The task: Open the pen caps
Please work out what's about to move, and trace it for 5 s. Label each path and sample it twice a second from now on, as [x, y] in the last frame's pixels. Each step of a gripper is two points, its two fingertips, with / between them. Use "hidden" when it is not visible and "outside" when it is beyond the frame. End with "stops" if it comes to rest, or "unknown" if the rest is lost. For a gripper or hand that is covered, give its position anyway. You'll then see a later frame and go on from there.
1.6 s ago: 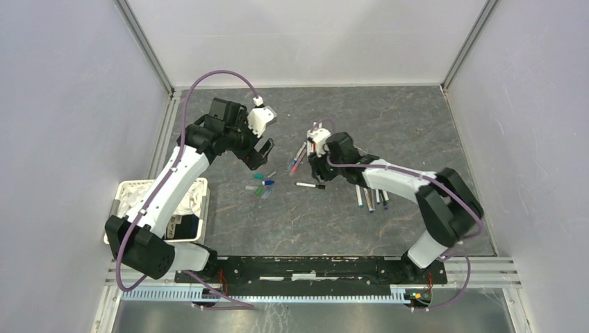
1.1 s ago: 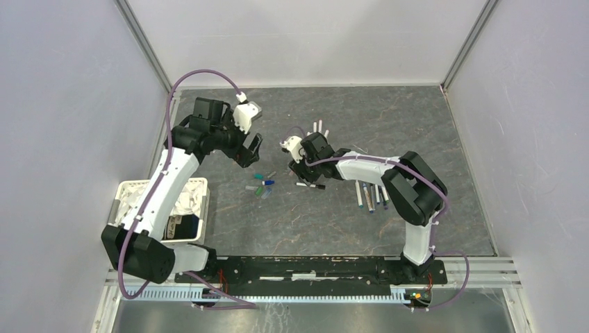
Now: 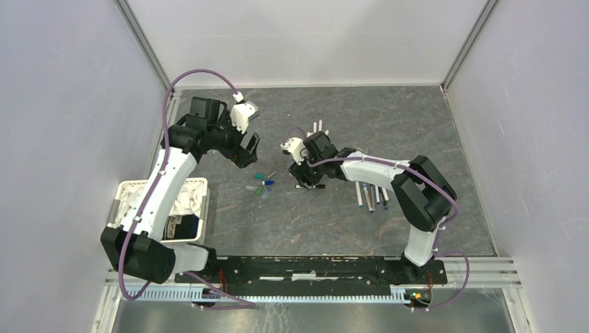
thin white pen with black tip: [310, 186] [311, 185] [309, 176] [300, 155] [294, 151] [293, 149] [287, 156] hidden hidden hidden hidden
black pen cap: [320, 187] [320, 189] [319, 191] [297, 166] [293, 164] [289, 162] hidden hidden hidden hidden hidden
robot's left gripper: [238, 142]/[256, 158] [237, 140]/[256, 156] [241, 138]/[259, 155] [263, 149]/[274, 167] [282, 156]/[292, 173] [289, 160]/[294, 167] [286, 166]/[287, 166] [268, 187]/[268, 188] [266, 190]/[266, 191] [268, 188]/[267, 189] [267, 185]/[266, 187]
robot's right gripper: [300, 185]/[307, 174] [305, 186]/[308, 182] [304, 175]/[305, 175] [302, 146]/[302, 145] [294, 140]/[294, 140] [292, 142]/[293, 142] [292, 143]/[300, 142] [290, 142]/[301, 138] [283, 179]/[291, 176] [274, 191]/[279, 189] [277, 194]/[277, 194]

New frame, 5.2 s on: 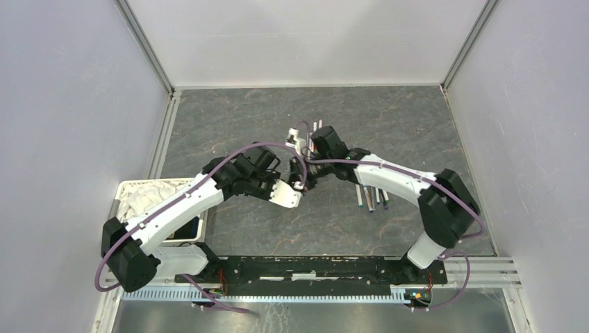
thin white pen with black tip: hidden [339, 212] [364, 180] hidden hidden hidden hidden [372, 194] stops
white marker with green end: [367, 193] hidden [367, 193] [366, 193] [362, 191] hidden [352, 194] stops
robot's left gripper: [264, 183]/[264, 184] [247, 168]/[247, 169] [268, 187]/[268, 188] [268, 173]/[273, 191] [266, 141]/[276, 165] [255, 139]/[268, 161] [255, 140]/[267, 163] [250, 135]/[263, 157] [246, 133]/[262, 154] [248, 140]/[264, 160] [253, 144]/[268, 164]
robot's right gripper: [284, 196]/[284, 196] [328, 213]/[329, 213] [360, 177]/[360, 177] [361, 179]/[362, 179] [361, 183]/[365, 183] [358, 190]/[360, 190] [351, 191]/[354, 191] [326, 148]/[336, 148] [321, 156]/[328, 156] [326, 158]/[327, 158] [336, 163]/[336, 163]

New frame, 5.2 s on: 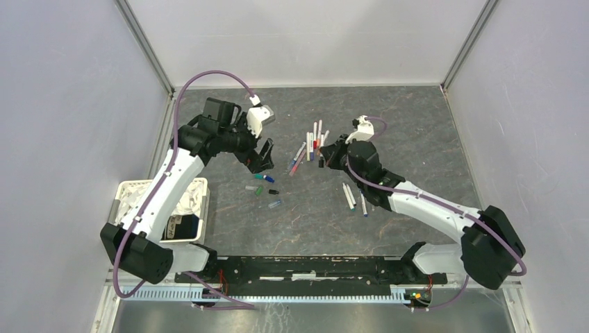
white marker with black tip: [322, 152] [291, 143] [288, 143] hidden hidden hidden hidden hidden hidden hidden hidden
black marker cap: [321, 163] [290, 156] [286, 156] hidden hidden hidden hidden hidden hidden hidden hidden
robot's left gripper: [258, 147]/[273, 165] [277, 148]/[289, 164] [287, 157]/[288, 160] [281, 159]/[281, 160] [264, 180]/[263, 181] [269, 193]/[269, 194] [270, 191]/[270, 193] [272, 186]/[268, 196] [276, 187]/[269, 204] [274, 195]/[273, 198] [273, 194]/[272, 198]
robot's right gripper: [323, 148]/[323, 148] [292, 139]/[292, 139] [287, 141]/[287, 141] [291, 138]/[301, 138] [308, 147]/[317, 147] [290, 182]/[296, 182] [278, 195]/[284, 194] [279, 199]/[279, 199] [284, 203]/[284, 203] [285, 204]/[285, 204] [280, 203]/[281, 202]

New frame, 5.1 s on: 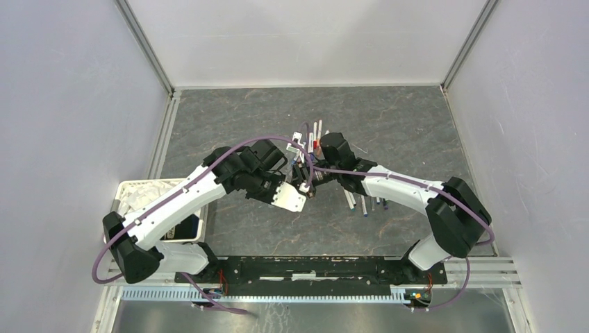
white marker with black tip: hidden hidden [318, 219] [338, 195] hidden hidden hidden [354, 190] stops
robot's left gripper: [271, 191]/[269, 195] [269, 192]/[268, 195] [251, 174]/[250, 177] [265, 174]/[265, 177] [272, 178]/[273, 183] [270, 155]/[277, 177] [234, 120]/[252, 141] [240, 126]/[257, 148] [246, 137]/[263, 157] [244, 141]/[262, 161] [243, 144]/[261, 164]
robot's right gripper: [281, 205]/[282, 204] [277, 205]/[277, 205] [305, 216]/[305, 216] [332, 196]/[333, 195] [354, 188]/[354, 188] [354, 182]/[354, 182] [354, 185]/[355, 184] [354, 184]/[360, 183] [331, 144]/[340, 144] [322, 132]/[329, 132] [325, 130]/[330, 130]

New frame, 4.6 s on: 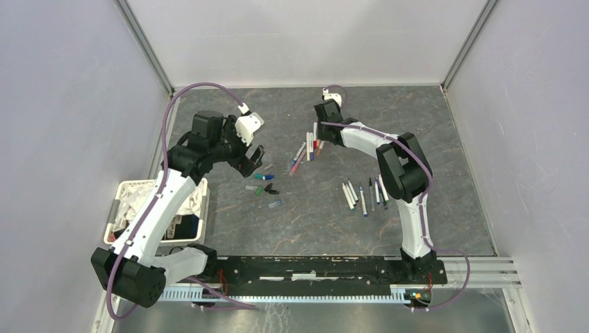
white marker with orange cap: [322, 143] [322, 143] [326, 144] [332, 149] [332, 148] [310, 138] [292, 134] [289, 134] [280, 147] [271, 166] [268, 193]
robot's left gripper: [244, 142]/[261, 162] [243, 144]/[261, 164] [243, 145]/[261, 165] [243, 144]/[260, 164] [243, 144]/[262, 163] [265, 144]/[281, 158] [281, 145]/[293, 158] [286, 155]/[290, 160] [283, 158]/[283, 158] [254, 172]/[254, 172] [251, 184]/[251, 184]
robot's right gripper: [324, 133]/[330, 133] [324, 130]/[329, 130] [328, 133]/[331, 133] [333, 139]/[339, 139] [335, 142]/[335, 142] [311, 123]/[311, 123] [294, 123]/[294, 123] [292, 122]/[292, 122] [292, 125]/[294, 125] [295, 127]/[311, 125] [269, 181]/[280, 177]

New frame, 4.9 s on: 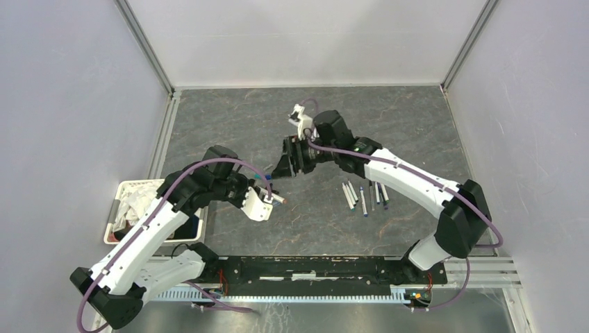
white marker with orange cap: [268, 193] [268, 195] [270, 196] [275, 199] [277, 201] [279, 202] [295, 204] [323, 212] [304, 208] [296, 206] [291, 204]
robot's left gripper: [252, 184]/[252, 184] [252, 184]/[252, 184] [258, 181]/[251, 197] [261, 189]/[257, 200] [261, 194]/[259, 198] [260, 194]/[259, 197] [253, 175]/[252, 178] [250, 172]/[249, 173] [282, 182]/[275, 202] [279, 197]/[277, 203] [276, 198]/[275, 201]
robot's right gripper: [272, 175]/[284, 171] [261, 200]/[268, 196] [266, 204]/[267, 203] [270, 209]/[271, 208] [269, 209]/[271, 206] [267, 205]/[268, 204] [292, 216]/[292, 215] [317, 216]/[318, 215] [290, 209]/[290, 208] [282, 206]/[283, 206] [282, 206]/[282, 206]

